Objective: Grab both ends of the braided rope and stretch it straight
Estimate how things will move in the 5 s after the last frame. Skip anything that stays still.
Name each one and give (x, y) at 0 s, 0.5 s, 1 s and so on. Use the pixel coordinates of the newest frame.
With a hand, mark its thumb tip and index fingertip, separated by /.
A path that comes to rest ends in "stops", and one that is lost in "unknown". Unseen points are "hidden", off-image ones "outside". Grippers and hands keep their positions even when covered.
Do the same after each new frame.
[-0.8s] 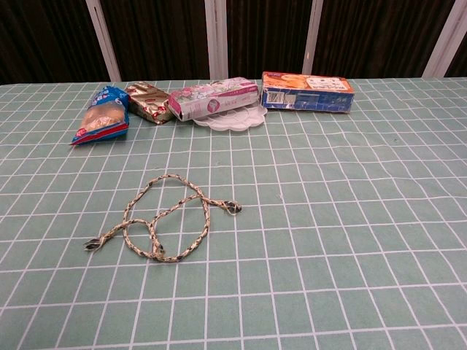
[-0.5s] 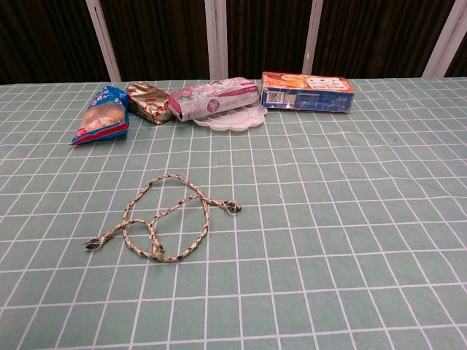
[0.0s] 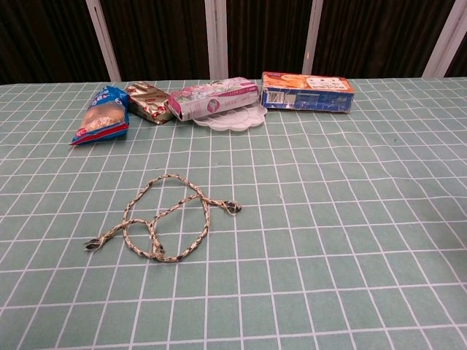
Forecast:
braided rope: (164, 219) (164, 219) (164, 219) (164, 219) (164, 219) (165, 219) (171, 216) (181, 212) (185, 210) (187, 210) (190, 210)
left robot hand: outside outside outside outside outside outside outside (0, 213)/(15, 184) (54, 234)/(66, 209) (89, 251)/(96, 227) (105, 248)/(109, 235)
right robot hand: outside (306, 187)/(296, 162) (263, 204)/(257, 182) (237, 214)/(234, 195) (228, 215)/(227, 202) (223, 213)/(223, 207) (246, 187)/(247, 182) (273, 173)/(273, 168) (282, 169)/(282, 164) (288, 170)/(288, 165) (290, 169)/(290, 164)

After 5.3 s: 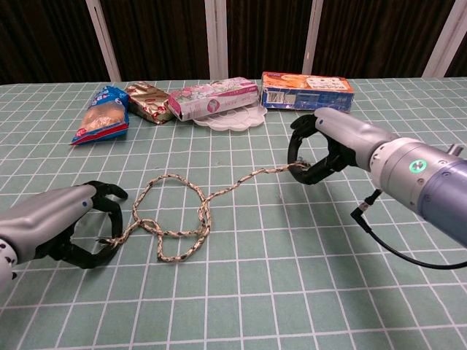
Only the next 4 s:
braided rope: (192, 209) (194, 206) (196, 181) (228, 179) (235, 180) (237, 184) (240, 180) (250, 194) (251, 197)
left robot hand: (115, 246)/(117, 240) (109, 230)/(109, 225) (58, 173)/(58, 168) (0, 151)/(0, 144) outside outside outside (7, 196)/(9, 188) outside
right robot hand: (291, 168)/(291, 163) (300, 165)/(300, 160) (351, 144)/(351, 139) (441, 128)/(441, 122) outside outside outside outside outside

